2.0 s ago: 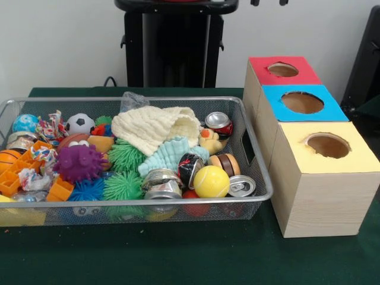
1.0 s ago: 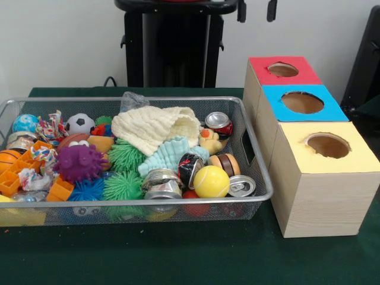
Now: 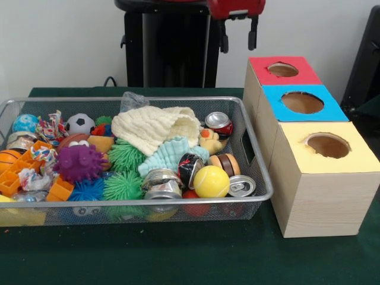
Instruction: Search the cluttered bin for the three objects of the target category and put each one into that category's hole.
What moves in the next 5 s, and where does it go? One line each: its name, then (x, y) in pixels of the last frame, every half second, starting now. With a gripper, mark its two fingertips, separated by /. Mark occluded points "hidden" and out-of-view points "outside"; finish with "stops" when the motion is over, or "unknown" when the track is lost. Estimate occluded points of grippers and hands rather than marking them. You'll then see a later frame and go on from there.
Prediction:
gripper: (247, 49)/(227, 52) (230, 59)/(211, 63) (201, 61)/(181, 65) (187, 66)/(168, 71) (191, 75)/(174, 81) (193, 83)/(176, 91) (185, 93)/(168, 101) (177, 92)/(159, 100) (175, 92)/(158, 100) (180, 92)/(163, 100) (185, 92)/(169, 100)

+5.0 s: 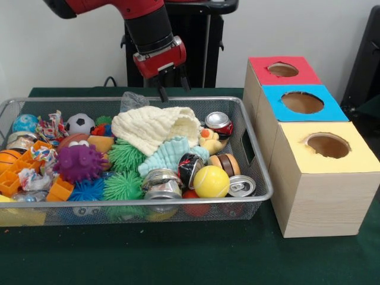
gripper: (185, 92)/(169, 100) (177, 92)/(160, 100) (167, 92)/(150, 100) (166, 92)/(149, 100) (168, 93)/(151, 101) (174, 94)/(157, 102) (176, 94)/(160, 103) (174, 93)/(158, 102) (173, 90)/(157, 100) (167, 91)/(151, 101) (163, 96)/(149, 107)

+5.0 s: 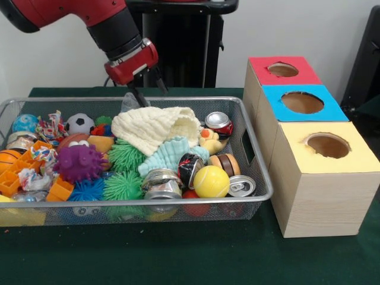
crumpled clear plastic: (134, 106) (134, 106) (134, 106) (133, 107) (133, 107) (133, 107) (134, 107) (131, 107) (127, 110) stops
gripper: (163, 96)/(149, 107) (164, 101)/(155, 111) (162, 101)/(154, 111) (155, 99)/(147, 109) (154, 99)/(145, 109) (155, 99)/(147, 110) (153, 103)/(145, 113) (147, 104)/(140, 114) (141, 111)/(140, 112) (140, 112)/(140, 112) (137, 91)/(137, 91)

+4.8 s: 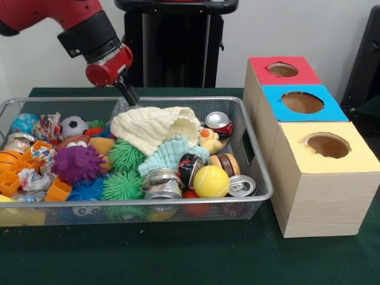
gripper: (137, 102)/(137, 102) (144, 70)/(144, 70) (157, 59)/(157, 59) (163, 64)/(163, 64) (158, 68)/(158, 68) (160, 64)/(154, 75) (160, 64)/(154, 75) (158, 65)/(152, 76) (152, 71)/(145, 82) (141, 84)/(134, 94) (135, 92)/(128, 102)

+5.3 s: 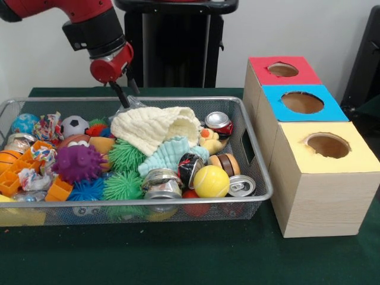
gripper: (137, 95)/(131, 105) (144, 102)/(139, 112) (153, 111)/(147, 120) (156, 113)/(150, 122) (156, 114)/(149, 123) (155, 114)/(148, 124) (154, 116)/(146, 126) (152, 120)/(145, 127) stops

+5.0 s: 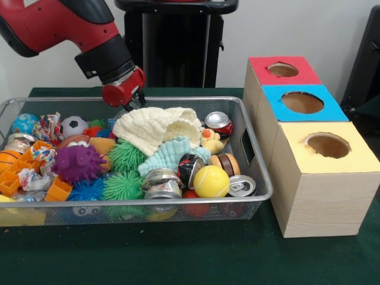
gripper: (151, 119)/(146, 126) (150, 119)/(145, 125) (150, 119)/(145, 125) (150, 115)/(145, 121) (151, 80)/(151, 80) (164, 65)/(164, 65) (172, 69)/(172, 69) (199, 94)/(199, 94) (237, 86)/(237, 86) (238, 71)/(238, 71) (211, 61)/(211, 61)

